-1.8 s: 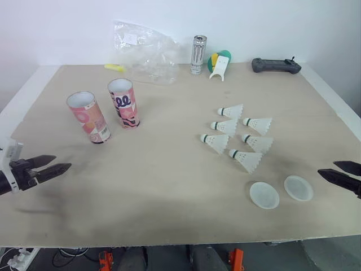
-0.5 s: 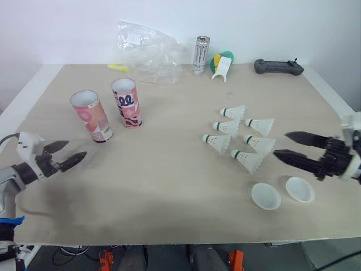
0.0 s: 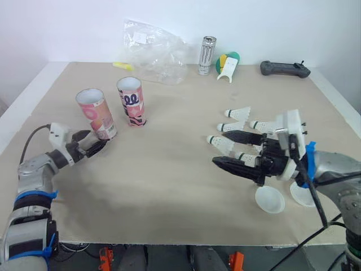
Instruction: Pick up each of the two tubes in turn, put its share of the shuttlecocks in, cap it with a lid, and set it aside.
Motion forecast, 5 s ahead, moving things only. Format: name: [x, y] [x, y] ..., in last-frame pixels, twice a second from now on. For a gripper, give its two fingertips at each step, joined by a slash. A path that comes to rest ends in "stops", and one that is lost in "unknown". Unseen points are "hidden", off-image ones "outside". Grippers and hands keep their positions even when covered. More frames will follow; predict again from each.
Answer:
pink and peach tube: [96, 114] [102, 114] [106, 113] [108, 114] [115, 128] [124, 146] [132, 161] [136, 170] stops
white shuttlecock: [252, 161] [252, 161] [252, 161] [252, 161] [252, 162] [253, 163] [253, 163] [252, 162] [247, 161] [224, 159] [176, 148]
left gripper: [91, 130]/[109, 139] [100, 124]/[120, 132] [106, 122]/[125, 129] [109, 123]/[126, 131] [118, 136]/[126, 150] [126, 153]/[127, 170] [131, 168]/[127, 185] [134, 176]/[127, 194] stops
right gripper: [222, 134]/[212, 160] [207, 139]/[197, 168] [214, 134]/[201, 160] [217, 132]/[203, 157] [223, 140]/[208, 162] [238, 152]/[222, 170] [258, 163]/[241, 177] [264, 166]/[247, 177] [253, 165]/[244, 171] [231, 164]/[227, 166] [187, 152]/[184, 157]

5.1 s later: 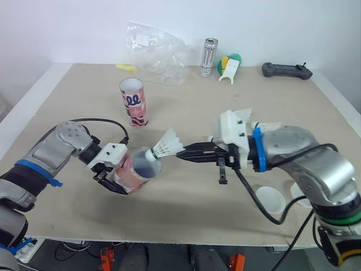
white shuttlecock: [166, 146] [143, 166] [141, 169] stops
white shuttlecock: [223, 144] hidden [222, 144] [222, 144] [215, 142] [184, 140] [158, 156] [143, 166] stops
right gripper: [178, 150]/[175, 155] [165, 143]/[168, 177] [248, 140]/[233, 153] [231, 144]/[218, 155] [211, 148]/[207, 150] [192, 144]/[190, 151] [172, 143]/[176, 170] [184, 144]/[188, 177] [246, 147]/[237, 166] [276, 147]/[260, 157] [273, 147]/[265, 152]

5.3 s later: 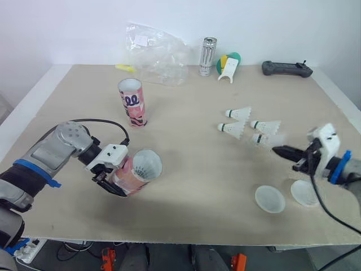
pink and peach tube: [138, 172] [137, 172] [138, 171] [138, 171] [138, 170] [139, 170] [143, 170] [163, 164] [189, 161] [195, 161] [193, 161]
white shuttlecock: [269, 141] [212, 132] [155, 160] [147, 164] [147, 162] [148, 161] [151, 161] [169, 155] [192, 153] [198, 153] [195, 152]
left gripper: [134, 179]/[127, 196] [134, 178]/[127, 196] [135, 178]/[128, 196] [135, 178]/[128, 196] [136, 178]/[128, 195] [137, 178]/[130, 195] [140, 179]/[133, 197] [163, 174]/[159, 192] [190, 169]/[189, 186] [197, 168]/[197, 184] [195, 167]/[195, 184]
right gripper: [275, 147]/[272, 148] [223, 137]/[219, 143] [170, 154]/[168, 169] [154, 147]/[157, 167] [147, 157]/[148, 160] [149, 157]/[150, 160] [167, 146]/[169, 149] [215, 149]/[218, 161] [255, 164]/[259, 180] [265, 177]/[270, 194] [265, 183]/[270, 197]

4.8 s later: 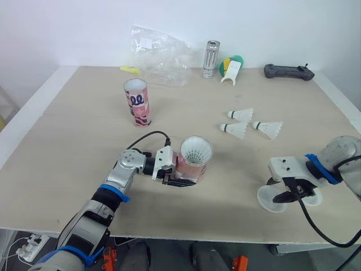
pink and peach tube: [193, 160] [191, 161] [190, 160] [190, 160] [190, 160] [190, 161] [191, 161] [187, 161] stops
pink tube with dark lettering: [138, 103] [134, 104] [133, 104] [133, 104] [134, 105] [135, 105] [135, 106] [132, 107] stops
white shuttlecock: [235, 129] [232, 129] [231, 129] [231, 129] [231, 130] [232, 130] [232, 131] [230, 131] [229, 132] [226, 132] [229, 133]
translucent white lid: [272, 199] [271, 198] [269, 199] [231, 171] [201, 150] [195, 149] [194, 150] [189, 148] [189, 149] stops
left gripper: [196, 167]/[196, 183] [193, 168]/[193, 185] [192, 168]/[192, 185] [192, 168]/[192, 184] [192, 168]/[192, 184] [193, 168]/[193, 184] [193, 168]/[193, 185] [190, 168]/[190, 184] [190, 168]/[190, 185] [188, 167]/[188, 185] [187, 166]/[187, 189]
right gripper: [266, 184]/[272, 201] [263, 180]/[266, 192] [261, 184]/[262, 189] [223, 154]/[224, 158] [193, 131]/[194, 136] [187, 133]/[189, 137] [185, 133]/[189, 140] [175, 127]/[182, 144] [178, 149]/[181, 153] [181, 142]/[185, 152] [204, 126]/[212, 160]

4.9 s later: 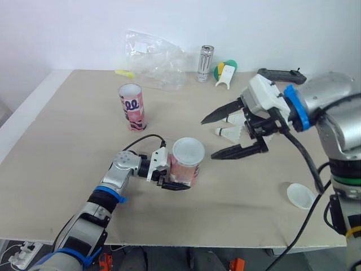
pink and peach tube: [187, 162] [184, 165] [190, 165] [190, 164] [187, 164] [213, 145] [267, 121] [300, 130] [334, 138] [354, 144] [354, 145]
pink tube with dark lettering: [132, 107] [129, 107] [133, 103] [133, 102] [133, 102] [136, 102] [141, 101] stops
white shuttlecock: [230, 133] [228, 133] [235, 133] [235, 132] [235, 132] [235, 132] hidden hidden hidden [239, 131] [240, 131]
translucent white lid: [188, 151] [185, 153] [191, 153] [191, 153] [189, 152] [220, 131] [269, 101] hidden hidden hidden hidden
left gripper: [190, 166]/[191, 187] [178, 168]/[175, 195] [150, 159]/[149, 185] [148, 153]/[146, 182] [150, 152]/[148, 182] [169, 141]/[170, 171] [197, 124]/[202, 152] [201, 124]/[207, 151] [205, 125]/[212, 150] [189, 124]/[200, 145] [144, 123]/[160, 135]
right gripper: [201, 123]/[211, 157] [215, 137]/[216, 171] [213, 168]/[210, 197] [196, 164]/[191, 191] [187, 164]/[181, 185] [207, 147]/[199, 163] [256, 125]/[245, 138] [290, 131]/[277, 144] [325, 138]/[310, 150] [321, 142]/[305, 155] [262, 141]/[247, 158]

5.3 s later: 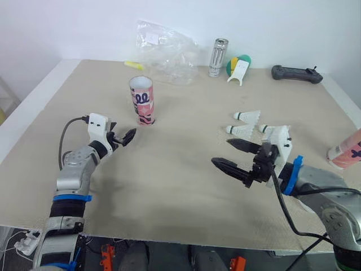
pink and peach tube: [354, 146] [353, 145] [354, 146] [354, 146] [353, 145] [352, 144] [348, 141] [346, 139] [347, 140] [349, 141] [354, 144]
pink tube with dark lettering: [143, 100] [142, 100] [149, 99] [148, 98] [152, 108] [158, 125] [150, 144] [146, 150] [147, 150] [149, 150] [151, 150]
white shuttlecock: [241, 132] [240, 131] [241, 131] [241, 131] [240, 131] [239, 130] [236, 130] [234, 129] [210, 133] [170, 141] [156, 147]
left gripper: [116, 123]/[136, 129] [132, 115]/[149, 124] [142, 113]/[160, 121] [144, 111]/[160, 118] [148, 119]/[157, 127] [155, 133]/[153, 145] [144, 146]/[138, 160] [140, 151]/[134, 165] [141, 151]/[135, 166] [143, 151]/[137, 166] [145, 152]/[139, 167]
right gripper: [226, 140]/[212, 160] [226, 135]/[209, 152] [228, 134]/[210, 151] [229, 134]/[211, 151] [237, 134]/[218, 148] [251, 134]/[229, 143] [248, 131]/[228, 138] [236, 130]/[226, 134] [208, 137]/[205, 139] [172, 148]/[170, 151] [178, 126]/[179, 159]

